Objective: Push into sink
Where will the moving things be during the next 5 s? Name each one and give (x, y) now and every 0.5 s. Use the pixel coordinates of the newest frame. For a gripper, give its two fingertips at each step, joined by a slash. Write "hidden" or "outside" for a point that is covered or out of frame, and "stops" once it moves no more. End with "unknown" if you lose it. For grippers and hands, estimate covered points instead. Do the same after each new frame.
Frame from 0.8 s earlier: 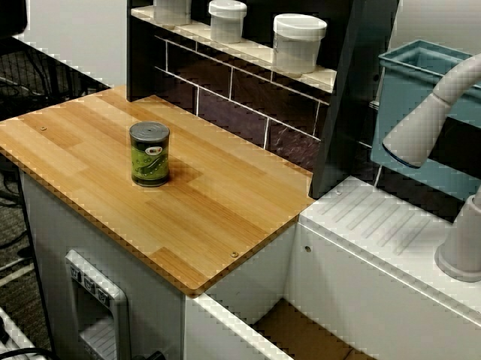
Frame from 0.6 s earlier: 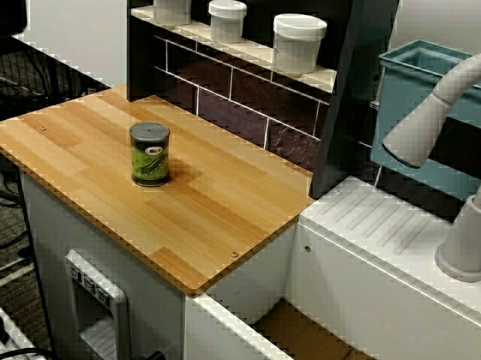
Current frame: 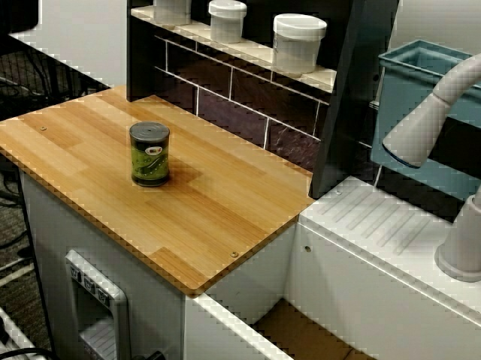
green tin can: (150, 155) (150, 155) (150, 155) (150, 155) (150, 155) (154, 158) (177, 177) (199, 196) (222, 209) (243, 219) (265, 240)
black robot gripper: outside outside outside (74, 104)/(93, 89) (82, 123)/(101, 105) (95, 142)/(114, 123) (130, 165)/(150, 145) (165, 187)/(185, 167) (191, 207)/(209, 185) (214, 220)/(231, 197) (229, 217)/(246, 195)

